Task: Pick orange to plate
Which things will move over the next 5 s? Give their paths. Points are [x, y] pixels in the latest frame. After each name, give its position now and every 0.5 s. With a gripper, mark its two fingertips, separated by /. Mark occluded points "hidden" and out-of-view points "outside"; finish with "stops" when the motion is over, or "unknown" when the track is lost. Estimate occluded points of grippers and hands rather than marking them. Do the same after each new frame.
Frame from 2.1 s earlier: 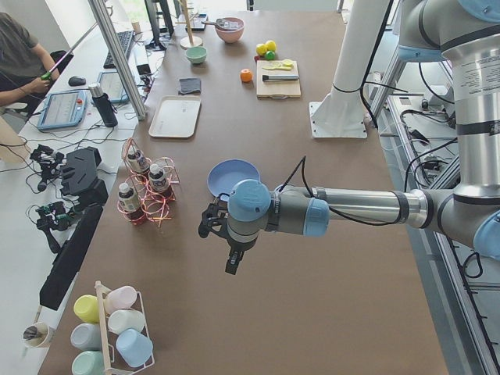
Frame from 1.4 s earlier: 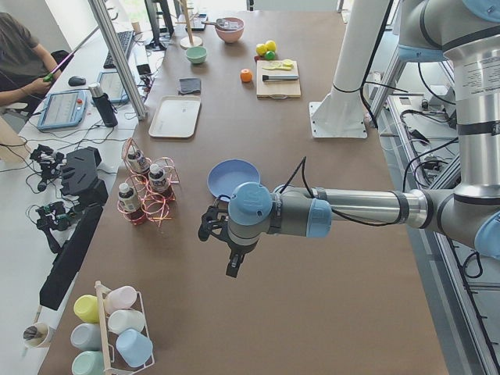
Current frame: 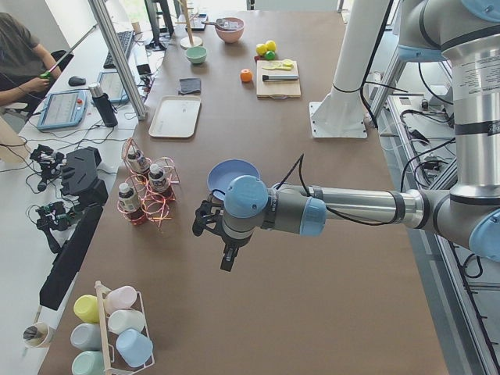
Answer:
blue plate: [234, 180] [234, 180] [234, 180] [234, 180] [234, 180] [235, 177] [237, 161] [240, 128] [251, 120] [261, 112] [264, 111]
robot's left gripper: [228, 264]/[237, 236] [226, 249]/[232, 222] [226, 216]/[230, 194] [233, 201]/[235, 183] [232, 212]/[234, 195] [233, 204]/[233, 201] [233, 181]/[233, 180] [247, 143]/[246, 142] [264, 127]/[264, 127] [268, 126]/[268, 125] [268, 126]/[268, 125]
robot's right gripper: [252, 11]/[250, 5] [253, 11]/[251, 5] [254, 10]/[252, 5] [254, 11]/[252, 5] [254, 11]/[252, 5] [254, 11]/[252, 5] [246, 13]/[245, 7] [242, 34]/[242, 28] [245, 59]/[245, 52] [246, 72]/[246, 64] [247, 79]/[246, 71]

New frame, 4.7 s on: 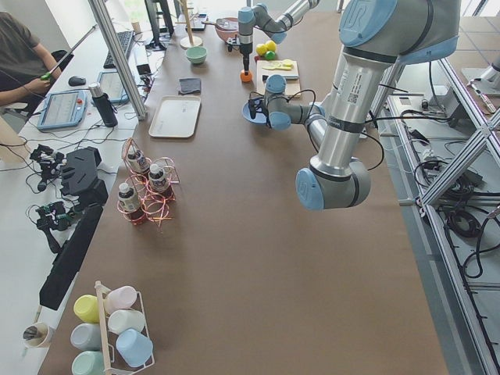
orange: [246, 75] [245, 73] [245, 72] [244, 70] hidden hidden hidden hidden hidden [269, 112] [269, 112]
robot's left gripper: [268, 126]/[268, 125] [268, 126]/[268, 125] [268, 128]/[268, 127] [268, 132]/[266, 120] [261, 133]/[259, 121] [253, 140]/[251, 127] [253, 140]/[252, 126] [253, 140]/[252, 126] [253, 139]/[252, 126] [241, 150]/[241, 136] [228, 201]/[233, 183]
robot's right gripper: [246, 75]/[245, 67] [247, 80]/[247, 72] [247, 79]/[246, 73] [245, 75]/[245, 70] [254, 91]/[256, 85] [270, 108]/[270, 101] [269, 115]/[270, 108] [269, 118]/[270, 110] [269, 118]/[270, 109] [258, 96]/[259, 88] [243, 50]/[244, 43]

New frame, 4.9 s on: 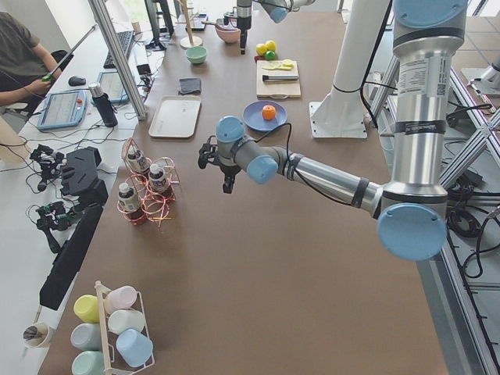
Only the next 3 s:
robot's left gripper: [229, 193]/[234, 176] [222, 259]/[231, 234] [228, 269]/[234, 242] [230, 262]/[236, 234] [224, 276]/[231, 248] [226, 280]/[233, 251] [229, 281]/[235, 253]
robot's right gripper: [243, 55]/[244, 48] [247, 24]/[245, 17] [254, 13]/[251, 6] stops

